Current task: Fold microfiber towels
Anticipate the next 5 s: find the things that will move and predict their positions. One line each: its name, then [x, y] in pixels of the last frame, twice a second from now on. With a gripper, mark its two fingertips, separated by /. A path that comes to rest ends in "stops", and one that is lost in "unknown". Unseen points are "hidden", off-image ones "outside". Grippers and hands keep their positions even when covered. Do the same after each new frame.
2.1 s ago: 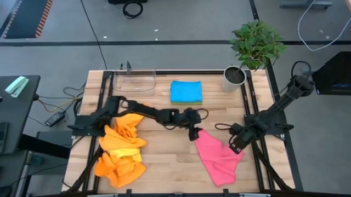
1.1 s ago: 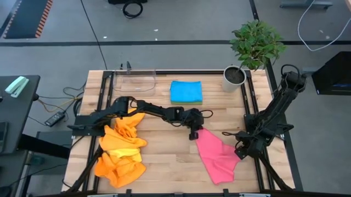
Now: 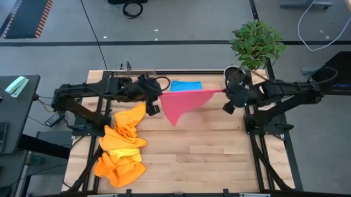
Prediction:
pink towel: [185, 103] [183, 129] [180, 145] [179, 147] [180, 146] [180, 146] [182, 146] [182, 147] [182, 142] [183, 141] [180, 143]
robot's left gripper: [162, 95]/[162, 95] [159, 145]/[159, 145] [155, 147]/[155, 147] [152, 141]/[152, 141] [153, 136]/[154, 138] [156, 136]/[158, 139] [157, 145]/[158, 145] [160, 155]/[160, 155] [168, 146]/[168, 146] [164, 144]/[164, 144] [171, 147]/[171, 147]
robot's right gripper: [223, 92]/[223, 92] [212, 143]/[212, 143] [210, 152]/[210, 152] [206, 139]/[206, 139] [206, 137]/[206, 136] [204, 134]/[206, 131] [205, 141]/[206, 141] [197, 129]/[197, 129] [201, 128]/[201, 128] [207, 131]/[207, 131] [197, 123]/[197, 123]

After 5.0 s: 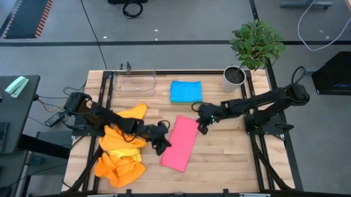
pink towel: [180, 143] [180, 143] [182, 145] [184, 148] [188, 149] [188, 149] [188, 149] [188, 149] [187, 149] [186, 150] [184, 153]
robot's left gripper: [171, 147]/[171, 147] [167, 152]/[167, 152] [164, 152]/[164, 152] [169, 161]/[169, 161] [177, 166]/[177, 166] [179, 175]/[178, 177] [178, 173]/[176, 176] [178, 173]/[175, 176] [177, 175]/[177, 175] [177, 172]/[177, 172] [172, 175]/[172, 176]
robot's right gripper: [197, 123]/[197, 123] [192, 153]/[192, 153] [184, 165]/[184, 164] [196, 168]/[196, 168] [203, 171]/[203, 171] [203, 169]/[203, 169] [203, 167]/[203, 167] [204, 166]/[204, 166] [204, 164]/[204, 164] [204, 166]/[204, 166] [202, 170]/[202, 170]

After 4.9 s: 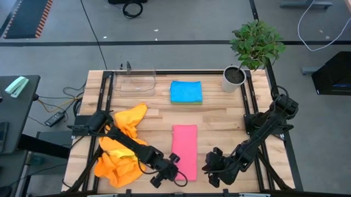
robot's left gripper: [173, 176]/[173, 176] [172, 175]/[171, 176] [172, 174]/[167, 179] [172, 175]/[167, 180] [170, 177]/[165, 182] [168, 178]/[165, 180] [167, 177]/[166, 179] [168, 179]/[168, 179] [173, 179]/[173, 179] [180, 168]/[180, 168] [170, 150]/[170, 150]
robot's right gripper: [203, 169]/[203, 169] [200, 175]/[200, 172] [195, 183]/[193, 177] [191, 187]/[189, 181] [191, 187]/[190, 181] [193, 189]/[192, 183] [191, 189]/[189, 183] [191, 185]/[191, 182] [199, 176]/[199, 176] [193, 159]/[193, 159] [189, 140]/[189, 140]

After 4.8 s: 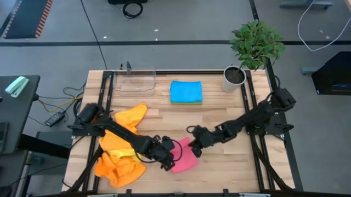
pink towel: [182, 155] [180, 150] [177, 146] [173, 143] [170, 140] [169, 140] [168, 139] [170, 137] [172, 135] [174, 133] [176, 130]
robot's left gripper: [170, 153]/[170, 153] [171, 147]/[171, 147] [168, 141]/[168, 141] [164, 135]/[164, 135] [158, 126]/[160, 128] [161, 135]/[162, 136] [159, 134]/[159, 134] [168, 114]/[168, 115] [163, 136]/[163, 137] [170, 125]/[170, 126] [166, 135]/[166, 137]
robot's right gripper: [189, 145]/[189, 145] [188, 136]/[188, 136] [185, 134]/[187, 131] [184, 148]/[184, 147] [180, 138]/[181, 137] [178, 130]/[178, 130] [179, 132]/[179, 132] [184, 135]/[184, 135] [191, 131]/[191, 131] [195, 145]/[195, 145] [192, 138]/[192, 136]

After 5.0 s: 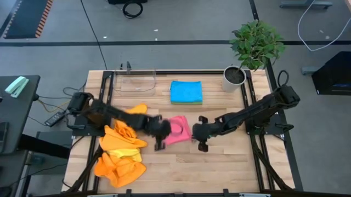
pink towel: [176, 130] [176, 130] [175, 130] [176, 130] [177, 131] [177, 131] [181, 116] [184, 102] [185, 87] stops
robot's left gripper: [166, 135]/[166, 137] [169, 141]/[168, 149] [167, 143]/[167, 151] [167, 141]/[167, 149] [167, 142]/[168, 148] [169, 142]/[169, 142] [169, 130]/[169, 130] [175, 84]/[175, 84] [176, 88]/[176, 88] [173, 95]/[173, 95] [173, 97]/[174, 102]
robot's right gripper: [192, 138]/[192, 136] [190, 141]/[189, 134] [189, 143]/[187, 136] [191, 141]/[189, 135] [191, 140]/[190, 138] [190, 140]/[190, 138] [190, 123]/[190, 122] [196, 86]/[197, 85] [197, 93]/[197, 92] [196, 99]/[197, 98] [194, 97]/[195, 94]

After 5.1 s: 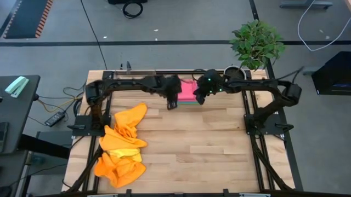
yellow towel: [126, 154] [126, 154] [126, 154] [126, 154] [126, 154] [129, 153] hidden [171, 128] [176, 135] [181, 149] [180, 152]
robot's left gripper: [174, 93]/[175, 99] [171, 95]/[171, 95] [144, 114]/[147, 118] [133, 127]/[137, 132] [124, 154]/[126, 161] [129, 152]/[132, 157] [134, 154]/[136, 157] [157, 137]/[157, 138] [174, 131]/[174, 132] [175, 152]/[177, 157] [168, 140]/[171, 146]
robot's right gripper: [193, 95]/[194, 93] [191, 99]/[191, 99] [191, 107]/[191, 107] [191, 129]/[191, 129] [190, 132]/[191, 132] [189, 130]/[189, 130] [187, 126]/[187, 126] [187, 129]/[187, 129] [207, 138]/[207, 138] [204, 137]/[204, 137] [188, 132]/[190, 129]

